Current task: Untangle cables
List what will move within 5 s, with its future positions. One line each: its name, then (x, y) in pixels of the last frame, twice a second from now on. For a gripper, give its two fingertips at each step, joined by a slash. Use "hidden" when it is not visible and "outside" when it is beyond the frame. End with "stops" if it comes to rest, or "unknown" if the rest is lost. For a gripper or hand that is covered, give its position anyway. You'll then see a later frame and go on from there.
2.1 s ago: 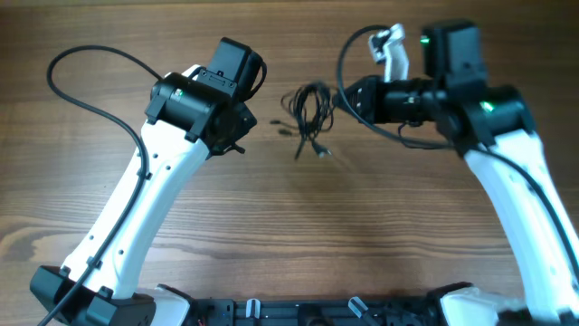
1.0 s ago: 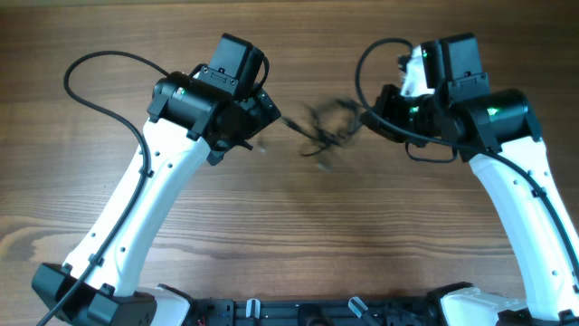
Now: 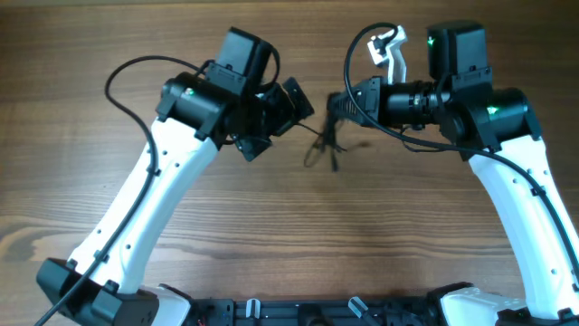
tangled black cables: (330, 130) (318, 129) (322, 116) (348, 125) (380, 137) (353, 126) (328, 125) (315, 135) (307, 134) (305, 132) (302, 125)
robot's left gripper: (272, 141)/(311, 110) (273, 138)/(314, 112) (278, 132)/(320, 107) (266, 135)/(296, 115) (263, 126)/(266, 124) (261, 129)/(282, 113) (271, 131)/(294, 112) (284, 129)/(299, 117) (285, 126)/(291, 122) (271, 125)/(289, 108) (269, 131)/(288, 118)
robot's right gripper: (329, 105)/(330, 105) (319, 106)/(319, 106) (312, 89)/(312, 89) (327, 81)/(327, 81) (367, 105)/(367, 105) (365, 101)/(366, 102) (331, 97)/(331, 97) (301, 102)/(301, 102) (301, 103)/(301, 103) (299, 101)/(299, 101) (295, 85)/(295, 85)

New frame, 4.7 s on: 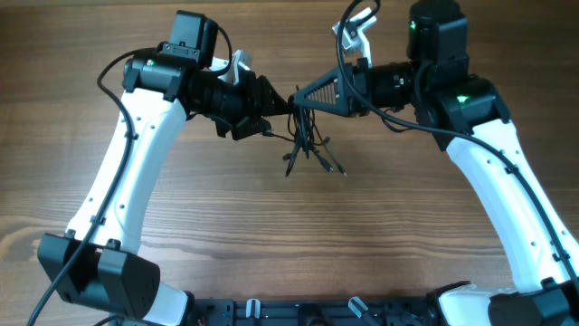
tangled black cables: (305, 132) (299, 121) (294, 115) (287, 115) (276, 120) (268, 127) (282, 127) (292, 120) (298, 121) (294, 132) (293, 136)
robot's left gripper: (271, 125)/(289, 111) (270, 131)/(288, 119) (267, 128)/(285, 117) (270, 119)/(273, 117) (257, 121)/(257, 121) (231, 126)/(231, 125) (229, 130)/(229, 130) (250, 126)/(250, 126) (298, 92)/(298, 92) stops
robot's right gripper: (297, 98)/(297, 99) (294, 83)/(294, 83) (295, 88)/(295, 88) (295, 91)/(295, 91) (294, 93)/(294, 93) (321, 114)/(321, 114) (352, 121)/(355, 123) (340, 115)/(371, 128) (332, 124)/(365, 138) (313, 124)/(344, 136) (298, 130)/(323, 136)

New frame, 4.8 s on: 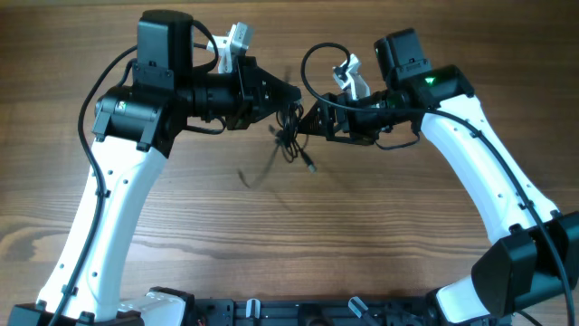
tangled black cables: (289, 138) (299, 133) (310, 129) (318, 128) (316, 138) (314, 148) (306, 145) (313, 154) (330, 160) (333, 166) (324, 168)
robot's left gripper: (298, 94)/(298, 94) (303, 96)/(303, 96) (308, 89)/(309, 89) (309, 86)/(309, 86) (264, 111)/(265, 110) (232, 128)/(236, 122) (241, 149)/(268, 123) (247, 146)/(276, 120) (242, 144)/(269, 115) (242, 144)/(270, 115) (248, 145)/(270, 123)
robot's right gripper: (299, 129)/(326, 136) (301, 130)/(326, 135) (305, 116)/(326, 120) (319, 118)/(320, 118) (344, 130)/(344, 130) (328, 122)/(328, 122) (313, 86)/(313, 86) (306, 105)/(306, 105) (350, 118)/(350, 118) (314, 124)/(344, 134) (335, 114)/(371, 131)

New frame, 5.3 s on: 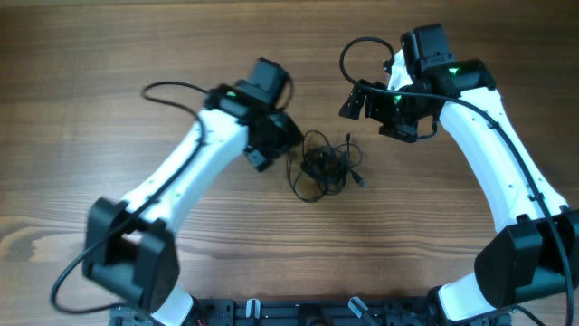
robot's left gripper: (275, 162)/(298, 145) (305, 177)/(323, 166) (312, 178)/(322, 172) (317, 174)/(318, 174) (311, 182)/(329, 172) (313, 181)/(326, 174) (313, 182)/(322, 177) (312, 182)/(322, 177) (318, 179)/(318, 179) (312, 181)/(326, 174) (316, 181)/(326, 176)
robot's right gripper: (342, 113)/(379, 130) (371, 105)/(406, 127) (379, 108)/(415, 131) stops

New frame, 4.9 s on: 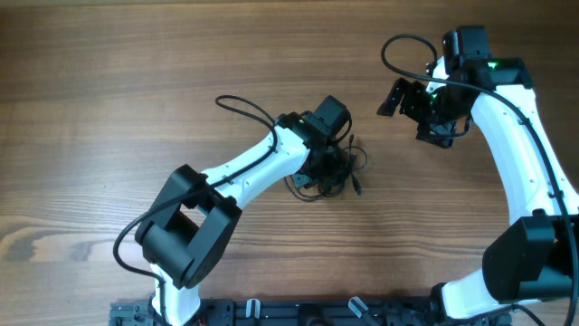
tangled black cables: (327, 168) (334, 172) (335, 141) (332, 114) (331, 112) (329, 117) (321, 128) (321, 131) (327, 138) (332, 149) (332, 149)
robot's left gripper: (316, 179)/(327, 174) (322, 181)/(322, 181) (325, 153)/(325, 153) (312, 120)/(312, 120) (318, 123)/(318, 123) (323, 126)/(323, 126) (306, 136)/(306, 136) (316, 124)/(316, 124) (326, 119)/(326, 119) (298, 99)/(298, 99) (280, 118)/(280, 118)
robot's right gripper: (379, 112)/(416, 135) (379, 112)/(416, 135) (368, 119)/(405, 136) (330, 134)/(367, 141) (330, 132)/(360, 139) (353, 135)/(353, 135) (354, 141)/(360, 143) (339, 134)/(375, 144) (343, 135)/(384, 146) (364, 135)/(408, 147) (334, 136)/(373, 143)

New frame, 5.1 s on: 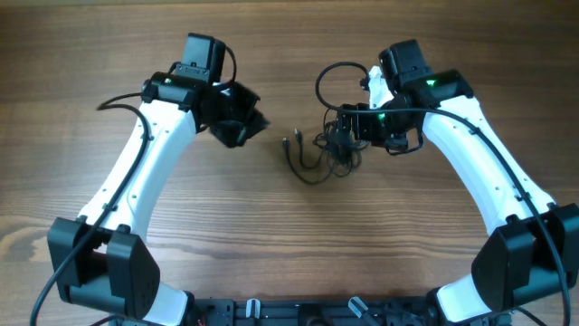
tangled black cables: (332, 149) (332, 149) (332, 149) (332, 149) (332, 148) (332, 148) (331, 147) (312, 144) (302, 140) (307, 137) (309, 139)
robot's left gripper: (265, 126)/(267, 123) (226, 146)/(243, 121) (224, 148)/(243, 122) (224, 148)/(243, 121) (224, 149)/(243, 121) (223, 149)/(243, 121) (223, 149)/(242, 121) (224, 148)/(243, 122) (271, 133)/(291, 115) (276, 131)/(296, 119) (289, 134)/(307, 124)
robot's right gripper: (332, 136)/(369, 141) (308, 142)/(333, 138) (318, 145)/(340, 140) (321, 147)/(336, 143) (328, 145)/(329, 145) (315, 148)/(341, 141) (318, 149)/(334, 144) (316, 152)/(316, 152) (292, 121)/(292, 121) (304, 122)/(305, 122) (312, 115)/(312, 115)

